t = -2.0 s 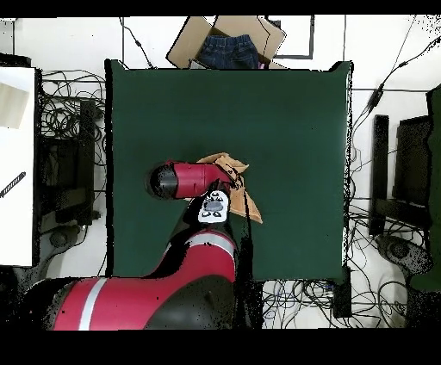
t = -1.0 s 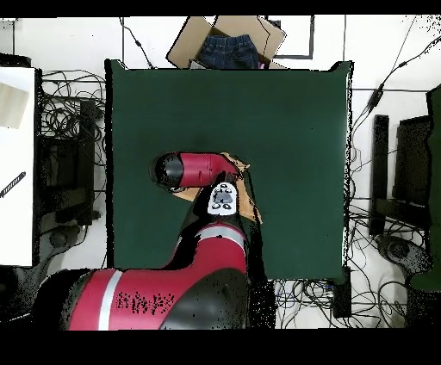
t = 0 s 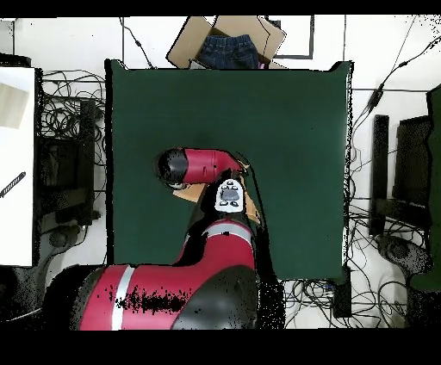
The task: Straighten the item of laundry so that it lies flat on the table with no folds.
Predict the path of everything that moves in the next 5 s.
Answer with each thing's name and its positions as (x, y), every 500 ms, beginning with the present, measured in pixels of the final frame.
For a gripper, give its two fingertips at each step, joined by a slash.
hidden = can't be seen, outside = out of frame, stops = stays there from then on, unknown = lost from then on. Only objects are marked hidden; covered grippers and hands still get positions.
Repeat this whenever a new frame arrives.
gripper: (186, 166)/(197, 170) (186, 166)/(197, 170) (186, 166)/(197, 170) (189, 164)/(201, 169) (195, 162)/(206, 167) (195, 162)/(207, 167) (195, 162)/(207, 167) (196, 162)/(207, 167) (200, 164)/(211, 169) (202, 160)/(214, 166) (204, 156)/(217, 162)

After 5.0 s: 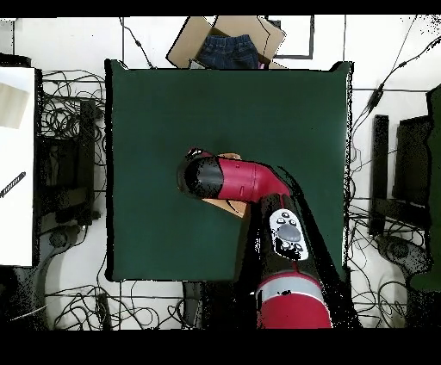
gripper: (204, 156)/(216, 162) (210, 156)/(222, 163) (221, 166)/(233, 173) (225, 176)/(237, 183) (226, 182)/(237, 188) (225, 183)/(236, 189) (223, 186)/(234, 191) (216, 188)/(228, 193) (219, 182)/(232, 187) (222, 180)/(235, 184) (234, 181)/(246, 186)

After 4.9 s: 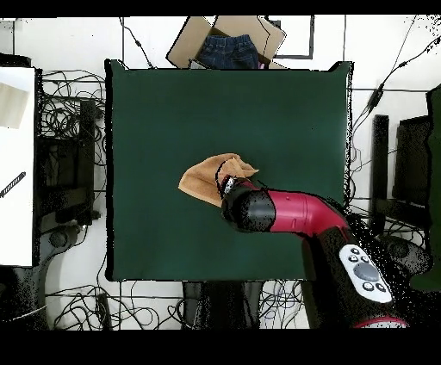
gripper: (232, 180)/(245, 186) (240, 183)/(253, 188) (234, 185)/(246, 190) (218, 189)/(230, 193) (218, 191)/(230, 195) (218, 191)/(230, 195) (226, 194)/(226, 194) stops

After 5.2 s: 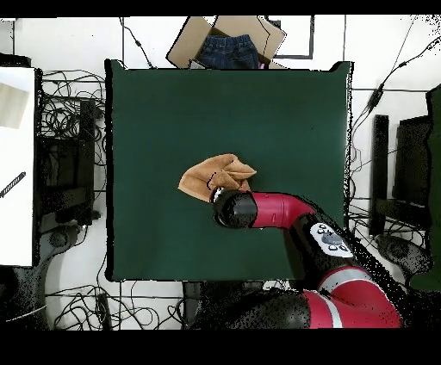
gripper: (225, 195)/(226, 195) (220, 194)/(231, 198) (220, 194)/(231, 198) (224, 191)/(235, 196) (232, 180)/(244, 185) (237, 173)/(250, 177) (240, 174)/(253, 179) (234, 184)/(246, 188) (232, 183)/(243, 188) (235, 176)/(246, 180) (241, 176)/(241, 176)

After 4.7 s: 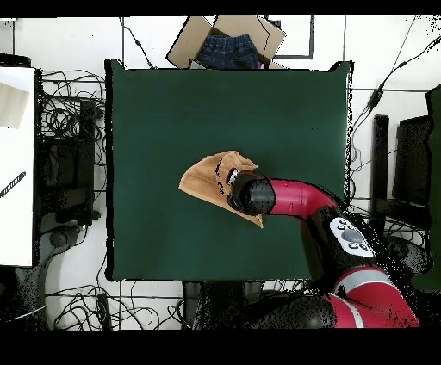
orange towel: (227, 185) (226, 184) (225, 184) (224, 185) (224, 186) (226, 188) (229, 194) (230, 200) (232, 209) (234, 215) (232, 217)
gripper: (238, 175)/(244, 177) (240, 176)/(241, 176) (238, 175)/(238, 176) (236, 179)/(236, 179) (239, 180)/(239, 180) (243, 180)/(243, 181) (246, 185)/(247, 185) (245, 189)/(245, 189) (242, 195)/(242, 195) (245, 199)/(245, 199) (238, 196)/(239, 196)

